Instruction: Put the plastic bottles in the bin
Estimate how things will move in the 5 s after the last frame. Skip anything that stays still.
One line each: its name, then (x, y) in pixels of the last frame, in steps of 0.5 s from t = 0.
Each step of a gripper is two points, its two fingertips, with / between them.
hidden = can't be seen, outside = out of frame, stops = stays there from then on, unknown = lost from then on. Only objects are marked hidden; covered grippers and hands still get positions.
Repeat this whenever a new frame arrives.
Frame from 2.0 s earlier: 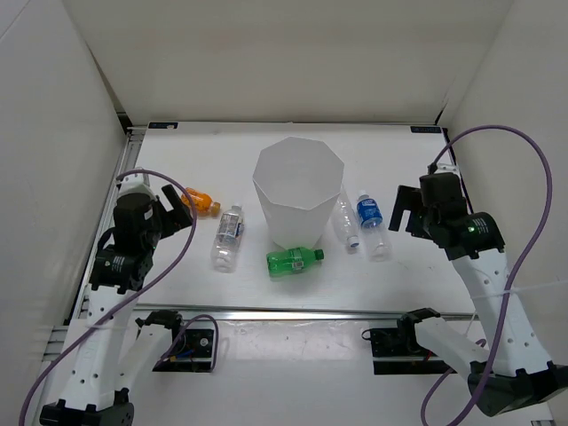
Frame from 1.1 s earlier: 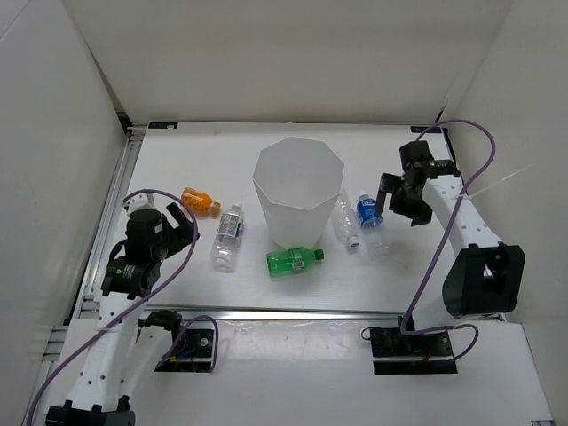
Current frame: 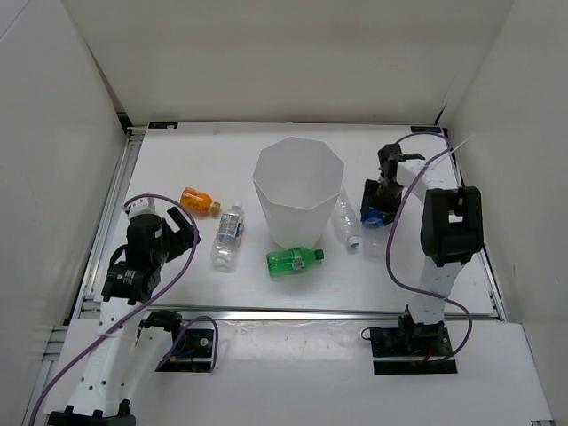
blue-label bottle: (374, 227) (394, 186) (343, 120) (309, 188) (298, 211) (296, 199) stops
clear unlabelled bottle: (345, 218) (345, 218) (345, 218) (345, 218) (345, 218) (345, 218) (345, 218) (353, 212) (374, 196) (391, 134) (328, 167)
robot's right gripper: (363, 221)/(383, 225) (384, 176)/(405, 185) (331, 116)/(355, 113) (299, 136)/(333, 130) (371, 161)/(402, 171) (345, 192)/(370, 202) (332, 208)/(355, 216) (362, 209)/(365, 210) (381, 195)/(385, 197) (394, 133)/(399, 135) (320, 131)/(329, 132)

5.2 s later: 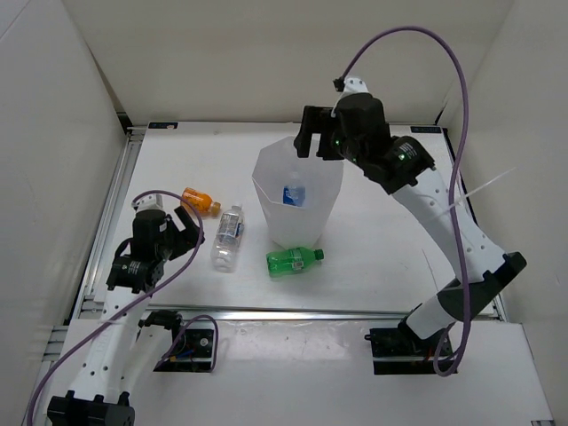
clear unlabelled bottle: (297, 184) (306, 200) stops
clear bottle with white, blue and orange label: (228, 237) (228, 236) (227, 236) (228, 235) (231, 233) (225, 176) (271, 147) (319, 168) hidden hidden hidden
robot's left gripper: (174, 244)/(202, 230) (191, 236)/(219, 226) (224, 229)/(253, 230) (215, 228)/(244, 229) (222, 235)/(236, 235) (211, 186)/(231, 180) (263, 129)/(284, 128) (228, 154)/(264, 147) (169, 176)/(195, 156) (186, 197)/(210, 182) (191, 210)/(209, 199)
robot's right gripper: (297, 141)/(331, 141) (352, 171)/(386, 171) (355, 185)/(388, 185) (372, 189)/(403, 190) (372, 196)/(403, 197) (376, 196)/(408, 197) (375, 197)/(406, 199) (382, 204)/(413, 206) (374, 211)/(405, 211) (368, 218)/(398, 218) (371, 222)/(401, 221)

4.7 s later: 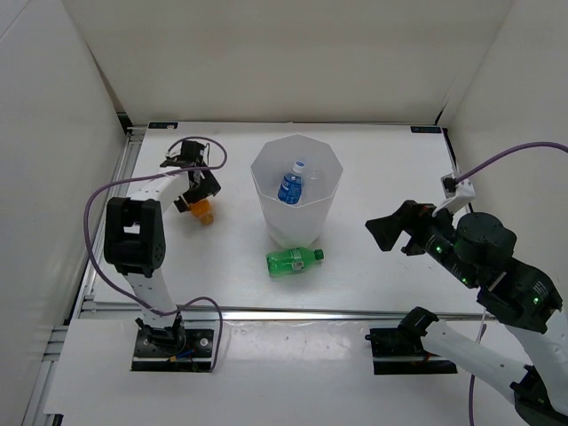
orange bottle: (201, 205) (217, 192) (277, 141) hidden hidden hidden hidden hidden hidden hidden hidden
green bottle: (294, 261) (294, 261) (294, 261) (294, 261) (294, 261) (294, 261) (294, 261) (294, 260) (293, 264) (289, 274) (271, 199)
robot's left gripper: (188, 208)/(212, 194) (193, 196)/(211, 184) (261, 118)/(287, 113) (276, 149)/(313, 150) (219, 199)/(252, 193) (200, 201)/(233, 192) (186, 209)/(219, 199) (180, 215)/(214, 205) (175, 218)/(208, 208) (170, 220)/(204, 208) (148, 228)/(179, 211)
robot's right gripper: (367, 221)/(396, 220) (372, 223)/(402, 222) (367, 228)/(397, 228) (372, 229)/(401, 230) (330, 268)/(358, 250) (315, 285)/(329, 259) (290, 275)/(298, 247) (280, 270)/(288, 241) (282, 278)/(289, 250) (278, 284)/(284, 267) (241, 223)/(256, 203)

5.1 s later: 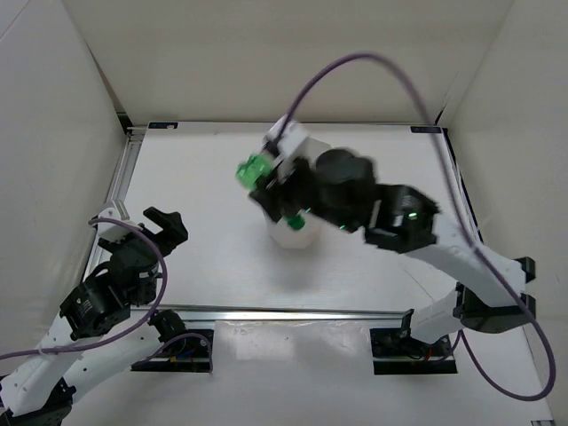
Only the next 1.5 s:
green bottle: (269, 189) (313, 129) (300, 166) (288, 202)
robot's left gripper: (147, 229)/(177, 212) (152, 231)/(184, 214) (160, 224)/(194, 209) (197, 190)/(231, 180)
robot's right gripper: (251, 192)/(269, 173) (297, 121)/(317, 113) (301, 140)/(332, 134) (342, 163)/(368, 164)

